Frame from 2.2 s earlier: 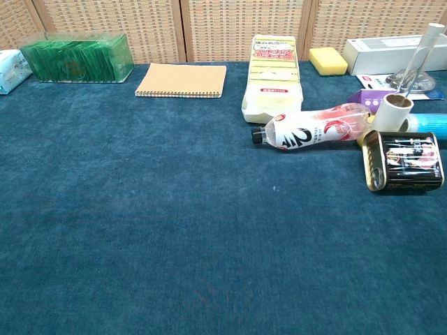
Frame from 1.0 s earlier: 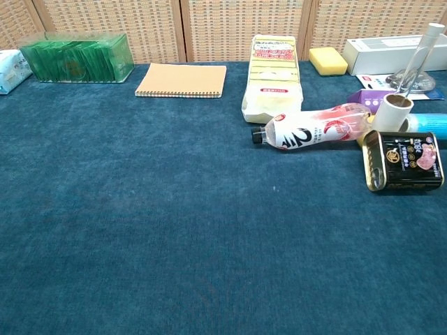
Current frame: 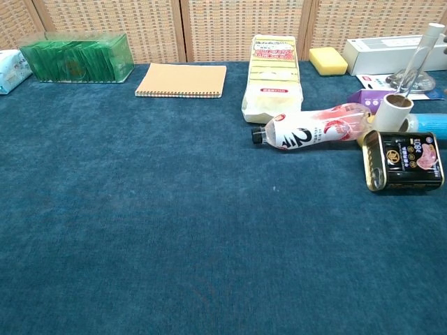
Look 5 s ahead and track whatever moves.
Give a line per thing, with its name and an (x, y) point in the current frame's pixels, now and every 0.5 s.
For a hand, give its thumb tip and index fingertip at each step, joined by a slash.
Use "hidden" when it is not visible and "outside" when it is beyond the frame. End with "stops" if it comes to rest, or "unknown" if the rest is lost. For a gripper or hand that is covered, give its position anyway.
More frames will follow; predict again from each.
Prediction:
clear test tube with white cap: (412, 75) (412, 75) (412, 75) (412, 76) (412, 78) (411, 81) (413, 82) (414, 79) (415, 72) (416, 64) (421, 50)
right robot hand: (446, 91)/(443, 40) (429, 96)/(427, 52) (409, 102)/(406, 63) (402, 100)/(397, 74) (395, 102)/(394, 80) (390, 99)/(397, 82) (390, 96)/(403, 80) (390, 90)/(406, 77) (387, 79)/(408, 69) (386, 68)/(409, 60) (392, 49)/(416, 39)

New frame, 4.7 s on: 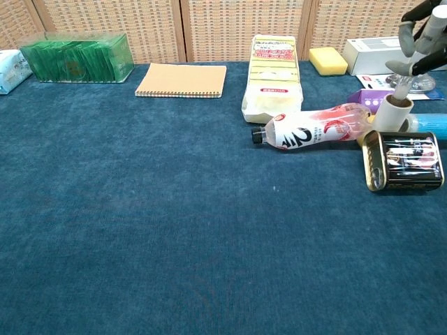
clear test tube with white cap: (417, 60) (425, 48) (437, 60) (444, 68) hidden hidden hidden hidden hidden hidden hidden
right robot hand: (386, 64)/(409, 56) (394, 43)/(418, 33) outside outside outside outside outside outside outside outside outside

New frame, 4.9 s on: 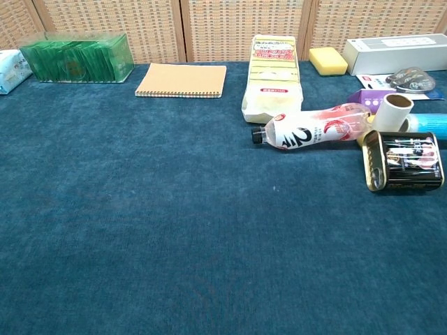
clear test tube with white cap: hidden hidden hidden hidden (445, 100) (441, 54) (435, 37) (432, 43) (426, 50) (421, 56) (413, 65)
right robot hand: outside outside outside outside outside (423, 8)/(446, 0) (415, 8)/(441, 0) (408, 23)/(436, 12) (400, 37)/(427, 24) (394, 49)/(419, 38) (384, 68)/(407, 59)
left robot hand: outside outside outside outside outside (2, 203)/(3, 180) (8, 213)/(9, 189) (9, 214)/(9, 191) (8, 214)/(8, 191) (11, 216)/(11, 193) (16, 218)/(16, 195)

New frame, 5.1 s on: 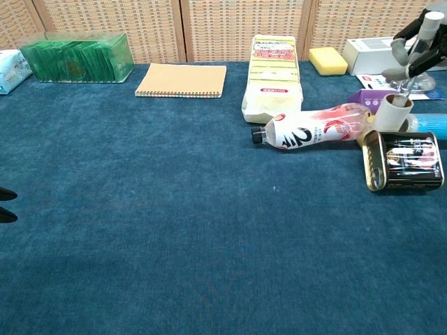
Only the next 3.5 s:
clear test tube with white cap: (411, 67) (408, 73) (403, 82) (405, 83) (401, 80) stops
right robot hand: (382, 73)/(404, 64) (378, 81)/(400, 73) (376, 89)/(379, 80) (384, 95)/(372, 68) (400, 94)/(382, 60) (429, 85)/(407, 45) outside outside
left robot hand: (17, 218)/(17, 195) (19, 220)/(19, 197) (17, 218)/(17, 195) (15, 218)/(15, 195) (13, 217)/(13, 194) (9, 214)/(9, 191) (2, 208)/(3, 184) outside

